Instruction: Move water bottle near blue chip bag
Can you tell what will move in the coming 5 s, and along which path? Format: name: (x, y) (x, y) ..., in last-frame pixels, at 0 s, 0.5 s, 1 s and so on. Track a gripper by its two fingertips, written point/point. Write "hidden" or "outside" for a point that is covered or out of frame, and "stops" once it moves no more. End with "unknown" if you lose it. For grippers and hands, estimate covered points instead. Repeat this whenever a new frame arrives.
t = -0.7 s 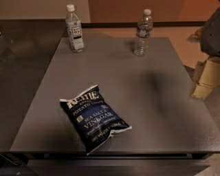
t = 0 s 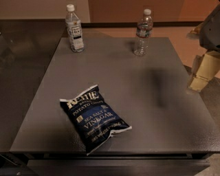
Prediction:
robot gripper: (190, 91)/(188, 36) (180, 83)/(185, 34) (170, 75)/(183, 32) (163, 68)/(176, 31) (155, 60)/(169, 29) (147, 54)/(162, 28) (138, 52)/(152, 27) (136, 48)/(148, 27) (136, 44)/(144, 29) (138, 40)/(142, 32) (138, 43)/(142, 34)

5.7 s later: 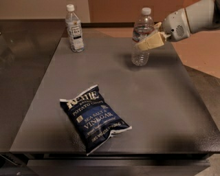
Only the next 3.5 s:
clear plastic water bottle: (143, 38) (142, 47) (140, 58) (134, 65) (129, 68) (125, 70) (121, 71) (119, 73)
robot gripper: (137, 47)/(141, 37) (137, 58)/(142, 47) (135, 69)/(140, 57) (131, 77)/(134, 63) (126, 80)/(130, 67) (123, 81)/(126, 68) (119, 83)/(123, 69) (117, 85)/(121, 70)

